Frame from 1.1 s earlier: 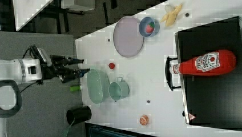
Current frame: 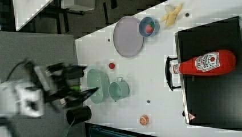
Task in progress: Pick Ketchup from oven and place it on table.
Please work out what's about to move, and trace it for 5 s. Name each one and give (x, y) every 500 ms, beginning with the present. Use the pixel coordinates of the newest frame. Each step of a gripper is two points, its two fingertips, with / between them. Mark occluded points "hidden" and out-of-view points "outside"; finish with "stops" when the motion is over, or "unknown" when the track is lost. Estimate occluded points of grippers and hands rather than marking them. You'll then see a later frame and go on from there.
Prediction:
red plush ketchup bottle: (207, 64) (207, 64) (207, 64) (207, 64) (208, 69) (192, 67) (168, 61) (146, 59) (125, 61) (104, 63) (117, 67)
black robot gripper: (87, 67)/(99, 88) (127, 62)/(136, 85) (167, 58)/(173, 82) (202, 54)/(205, 79) (203, 60)/(204, 78) (188, 57)/(190, 75) (167, 51)/(169, 71) (146, 50)/(150, 69) (125, 54)/(131, 69) (104, 58)/(112, 69) (117, 63)/(124, 73)

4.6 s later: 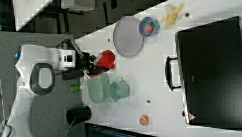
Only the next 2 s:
red plush ketchup bottle: (102, 63) (119, 68) (134, 72) (144, 75) (150, 76)
black robot gripper: (101, 58)/(109, 69) (119, 64)/(126, 74) (130, 68)/(137, 78) (122, 68)/(130, 79) (116, 67)/(125, 81)

